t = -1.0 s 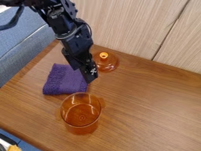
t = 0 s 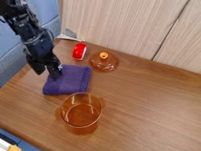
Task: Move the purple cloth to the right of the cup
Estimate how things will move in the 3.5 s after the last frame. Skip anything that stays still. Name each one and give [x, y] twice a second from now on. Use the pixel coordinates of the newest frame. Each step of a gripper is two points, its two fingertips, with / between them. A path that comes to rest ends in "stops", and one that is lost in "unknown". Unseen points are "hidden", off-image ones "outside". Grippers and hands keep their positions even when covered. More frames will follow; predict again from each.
purple cloth: [68, 79] [68, 79] [68, 79] [69, 80] [76, 81] [110, 94] [121, 102] [131, 110]
black robot gripper: [39, 74]/[55, 79] [47, 75]/[62, 81] [54, 75]/[69, 83] [59, 76]/[74, 85] [66, 77]/[82, 86] [101, 84]/[115, 98] [111, 88]/[125, 104] [122, 92]/[136, 109]

